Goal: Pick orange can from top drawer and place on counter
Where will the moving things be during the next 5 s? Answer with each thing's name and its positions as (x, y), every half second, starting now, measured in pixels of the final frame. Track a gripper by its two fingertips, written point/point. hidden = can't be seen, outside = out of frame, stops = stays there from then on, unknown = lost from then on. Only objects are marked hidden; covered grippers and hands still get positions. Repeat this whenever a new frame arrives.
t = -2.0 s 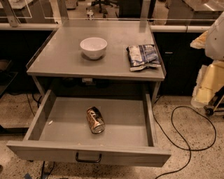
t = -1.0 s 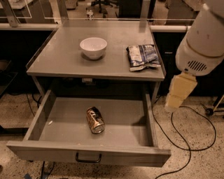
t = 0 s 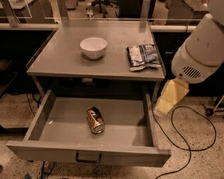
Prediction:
robot gripper: (159, 113)/(180, 57) (147, 114)/(174, 60) (134, 117)/(164, 66) (121, 121)/(153, 74) (112, 123)/(145, 79) (105, 123)/(138, 83) (103, 122)/(137, 85) (92, 127)/(127, 91) (76, 129)/(112, 95) (75, 128)/(112, 95) (72, 124)/(109, 99)

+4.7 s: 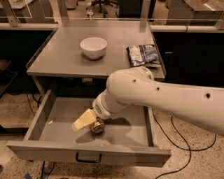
robot gripper: (75, 128)/(112, 96) (71, 123)/(108, 100) (71, 121)/(107, 104) (73, 122)/(107, 108) (74, 123)/(108, 112) (76, 123)/(107, 113) (81, 123)/(103, 116) (86, 123)/(100, 118) (86, 124)/(100, 118) (86, 123)/(101, 117) (88, 119)/(103, 113)

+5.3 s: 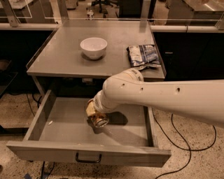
orange can: (97, 113) (95, 108) (89, 94) (86, 88) (84, 83) (85, 80) (86, 74) (84, 71) (79, 66) (73, 51) (67, 44)
robot gripper: (88, 115)/(104, 109) (86, 110)/(102, 104) (79, 97)/(96, 90) (76, 91)/(93, 84) (74, 85)/(91, 78) (75, 83)/(92, 76) (76, 77)/(93, 70) (74, 74)/(91, 67) (70, 69)/(86, 61) (64, 54)/(80, 47) (58, 48)/(75, 40)

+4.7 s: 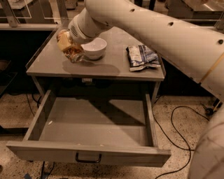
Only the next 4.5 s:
orange can: (70, 46) (66, 43) (61, 40) (58, 43) (55, 48) (54, 51) (53, 55) (53, 57) stops
robot gripper: (62, 50)/(78, 42) (57, 46)/(73, 39) (52, 43)/(68, 36) (50, 47)/(66, 40) (47, 52)/(63, 45) (46, 55)/(61, 48) (45, 57)/(60, 50) (44, 59)/(59, 52) (44, 59)/(59, 52) (34, 59)/(65, 49)

